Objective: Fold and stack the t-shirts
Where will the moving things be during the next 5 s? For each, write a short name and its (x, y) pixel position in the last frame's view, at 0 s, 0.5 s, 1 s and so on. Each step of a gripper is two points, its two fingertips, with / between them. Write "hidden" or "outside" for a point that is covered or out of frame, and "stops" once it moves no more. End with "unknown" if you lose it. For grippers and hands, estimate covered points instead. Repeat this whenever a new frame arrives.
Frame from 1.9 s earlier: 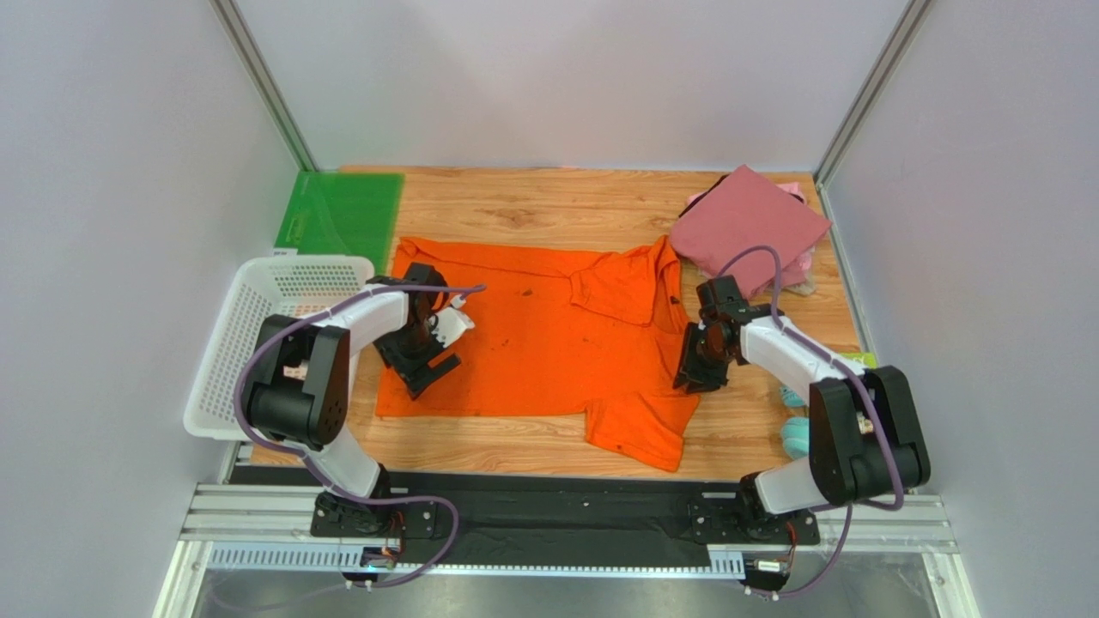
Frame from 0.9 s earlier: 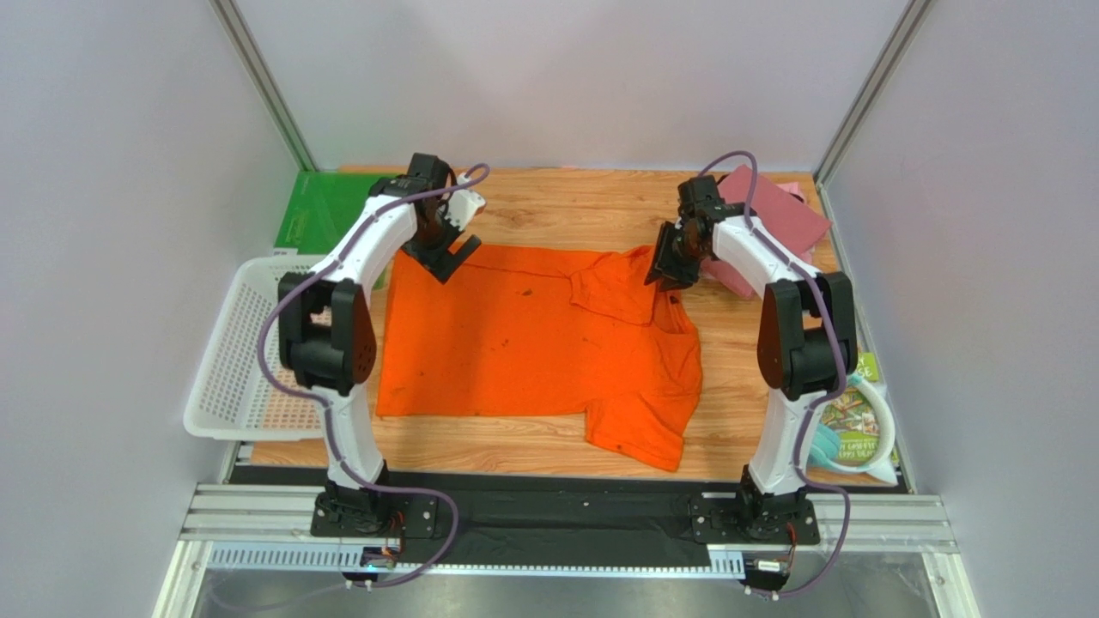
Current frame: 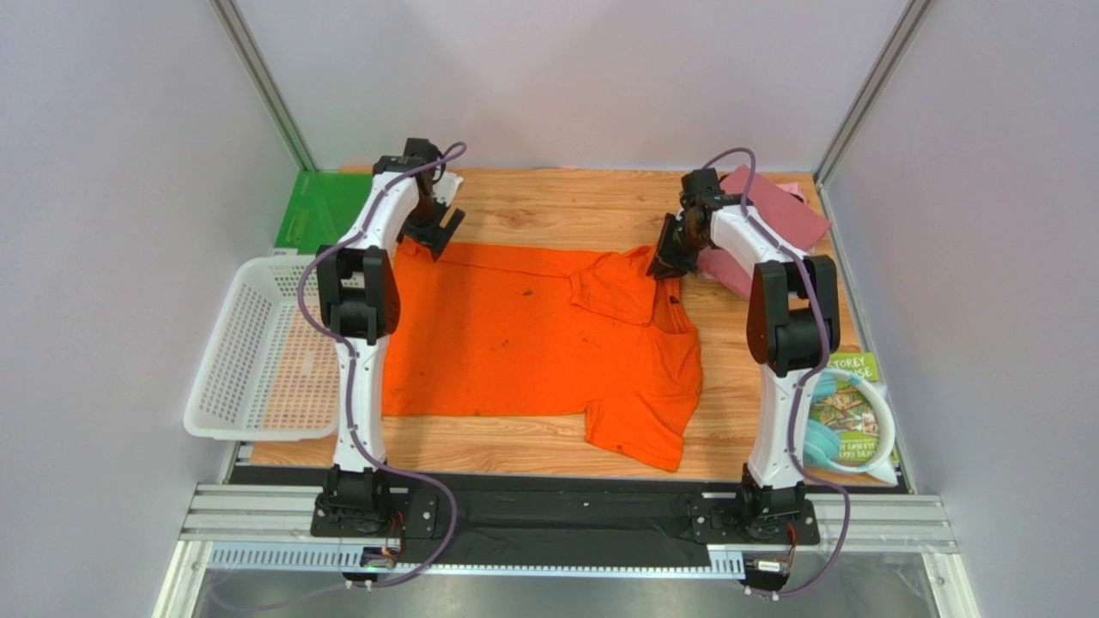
robot's left gripper: (403, 244)/(436, 259) (392, 235)/(423, 249) (402, 246)/(422, 255) (410, 254)/(413, 255) (407, 248)/(407, 248) (400, 231)/(400, 231) (402, 239)/(402, 239) (404, 235)/(413, 240) (402, 238)/(417, 247) (402, 233)/(414, 240) (394, 251)/(405, 256)
robot's right gripper: (650, 273)/(657, 277) (650, 275)/(652, 276) (650, 274)/(650, 274) (650, 274)/(650, 274) (651, 268)/(651, 268) (665, 242)/(665, 242) (658, 264)/(664, 267) (652, 266)/(655, 267) stops

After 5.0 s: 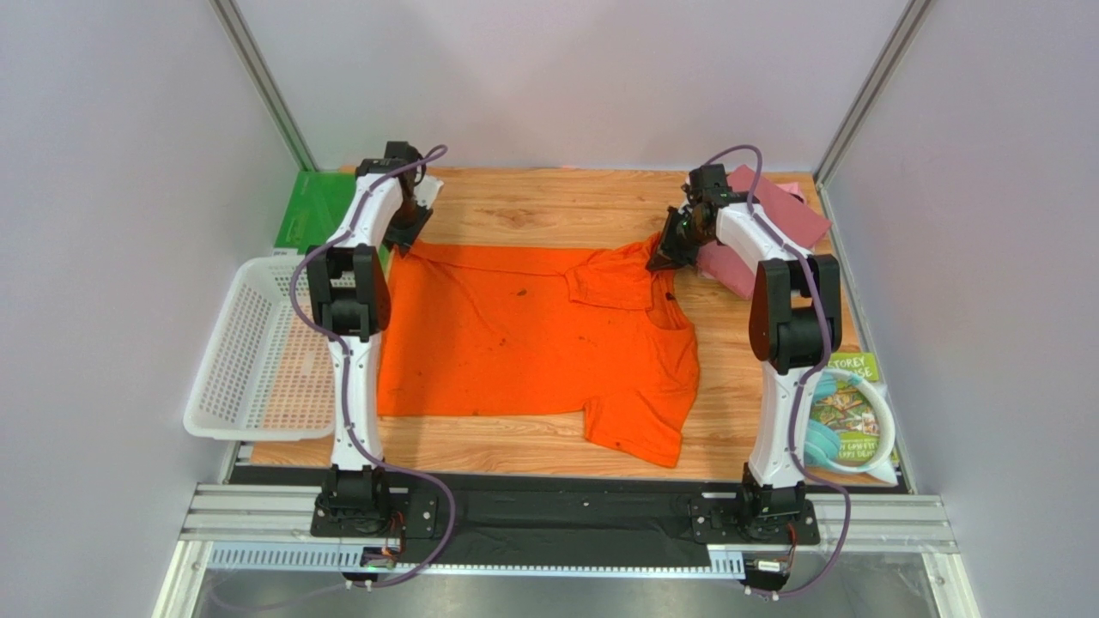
robot's left gripper: (394, 251)/(405, 256) (394, 248)/(405, 254) (397, 244)/(401, 246) (400, 245)/(400, 245) (399, 245)/(399, 245) (400, 245)/(400, 245) (393, 252)/(406, 259) (401, 256)/(401, 256) (398, 235)/(398, 235) (388, 236)/(404, 244) (390, 239)/(407, 247)

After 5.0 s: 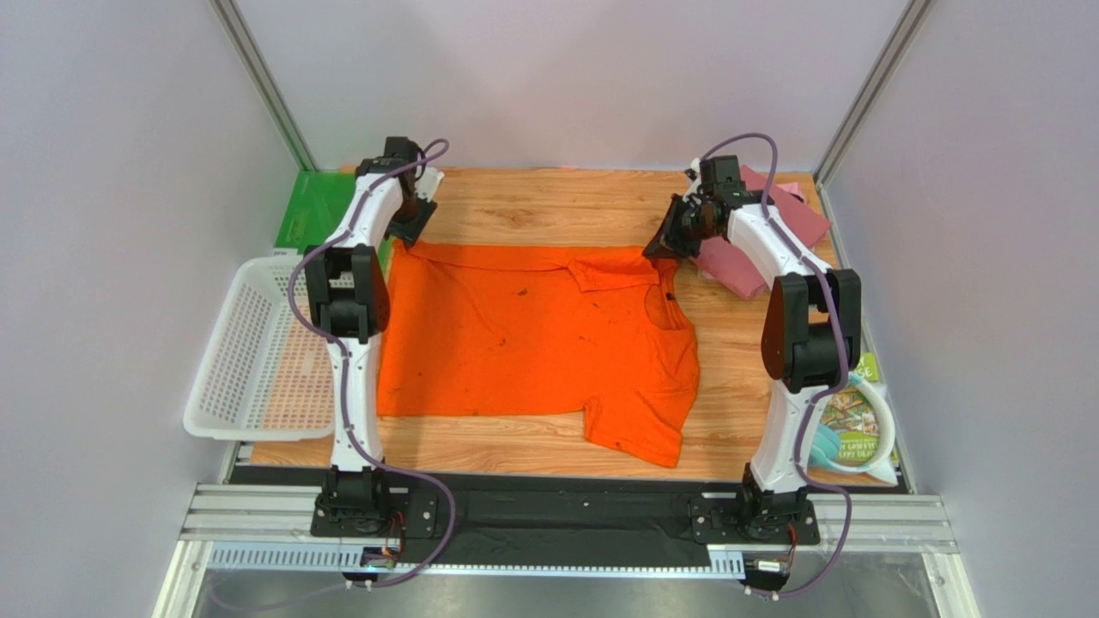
robot's left gripper: (390, 239)/(408, 248) (394, 242)/(405, 247) (401, 246)/(404, 247) (403, 247)/(403, 247) (383, 200)/(383, 200) (390, 268)/(390, 268) (390, 271)/(390, 271) (396, 287)/(396, 287) (400, 313)/(401, 314) (389, 302)/(411, 316) (435, 288)/(452, 297)
robot's right gripper: (648, 254)/(648, 254) (647, 255)/(647, 255) (647, 254)/(647, 254) (648, 248)/(648, 248) (660, 224)/(660, 224) (671, 267)/(671, 267) (674, 321)/(674, 321) (674, 330)/(676, 331) (669, 309)/(686, 318) (641, 278)/(652, 284) (635, 289)/(645, 294)

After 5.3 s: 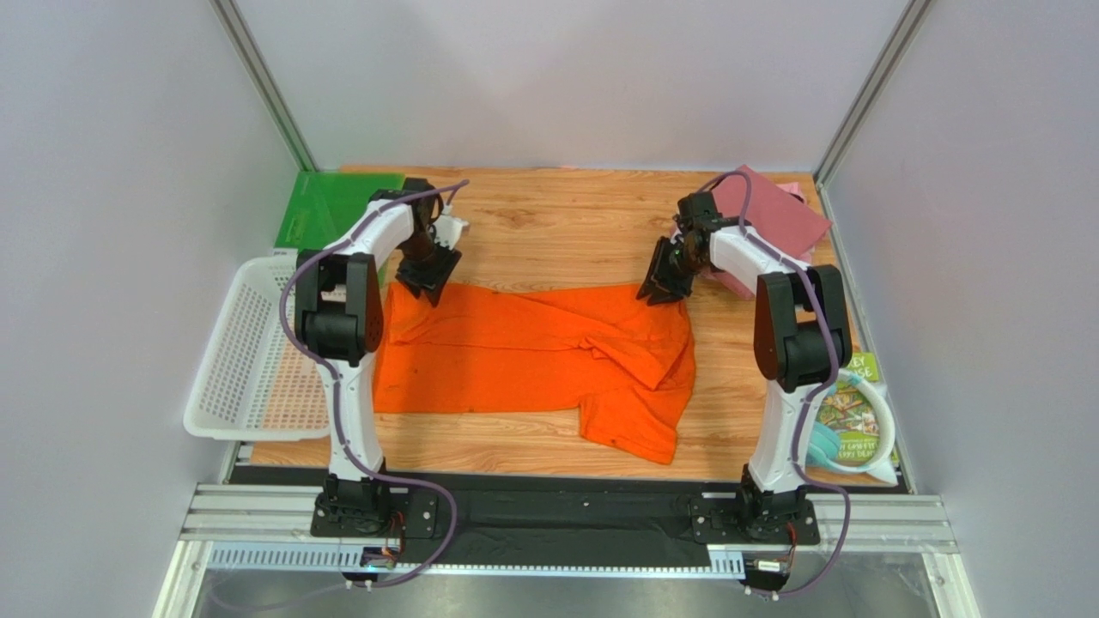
robot's left gripper: (420, 297)/(437, 305) (398, 288)/(414, 296) (395, 267)/(411, 274) (438, 290)/(453, 300) (416, 308)/(431, 315) (401, 333)/(416, 339) (398, 321)/(411, 326) (401, 324)/(405, 325) (405, 323)/(413, 326) (410, 322)/(410, 322) (403, 322)/(403, 322)
robot's right gripper: (640, 296)/(650, 301) (659, 291)/(668, 296) (655, 276)/(665, 282) (612, 298)/(623, 301) (610, 312)/(621, 315) (619, 307)/(629, 310) (620, 307)/(628, 310) (621, 308)/(628, 311) (621, 314)/(628, 316) stops

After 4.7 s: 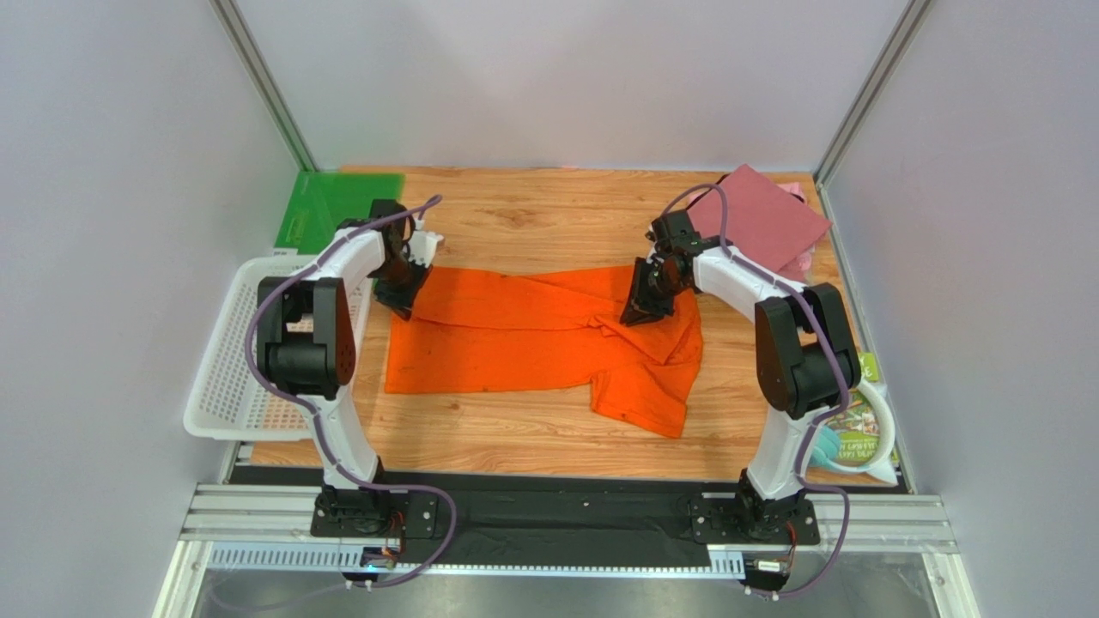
robot's left gripper: (408, 318)/(408, 318) (396, 322)/(404, 325) (398, 296)/(418, 306) (434, 321)/(449, 329) (446, 289)/(461, 295) (441, 299)/(456, 305) (439, 306)/(454, 313) (435, 308)/(450, 315) (416, 315)/(433, 324) (405, 358)/(422, 368) (433, 334)/(448, 346)
robot's right gripper: (623, 320)/(628, 322) (623, 319)/(628, 321) (624, 318)/(629, 320) (612, 317)/(617, 319) (601, 337)/(608, 339) (601, 336)/(610, 338) (607, 336)/(607, 336) (596, 336)/(616, 339) (633, 364)/(651, 367) (660, 417)/(678, 423) (633, 347)/(651, 351)

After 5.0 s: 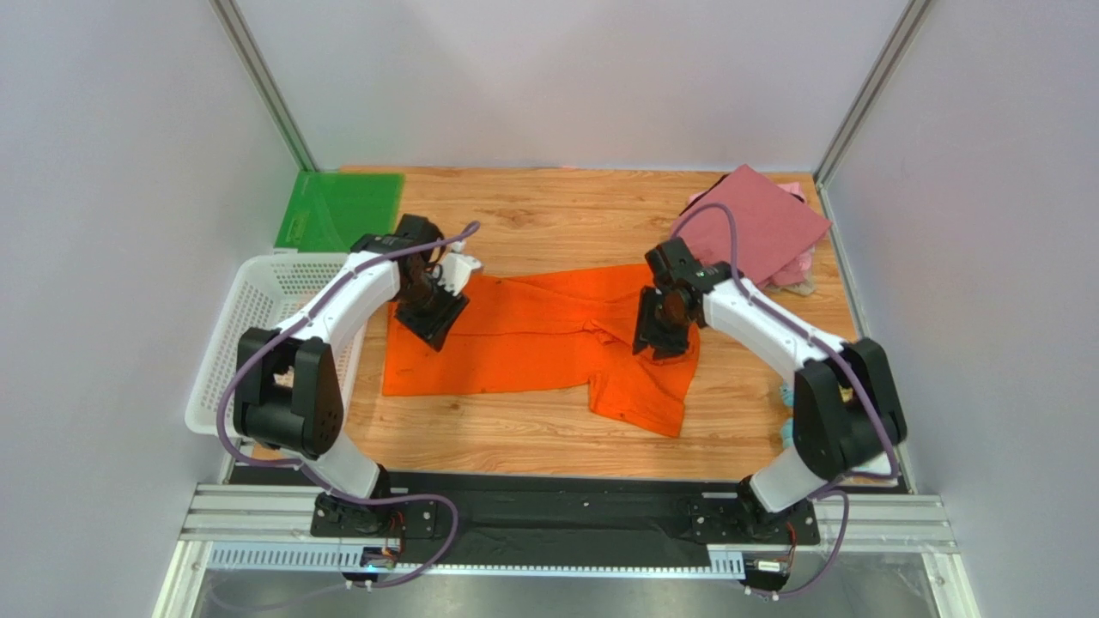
robot's left gripper: (426, 338)/(442, 350) (518, 297)/(529, 314) (589, 311)/(594, 330) (607, 326)/(611, 344) (605, 330)/(609, 348) (605, 331)/(609, 347) (606, 335)/(606, 335) (590, 340)/(590, 340) (582, 353)/(582, 353) (575, 331)/(575, 333) (562, 334)/(563, 337)
robot's right gripper: (637, 353)/(655, 357) (623, 326)/(639, 331) (648, 288)/(663, 295) (647, 292)/(661, 298) stops

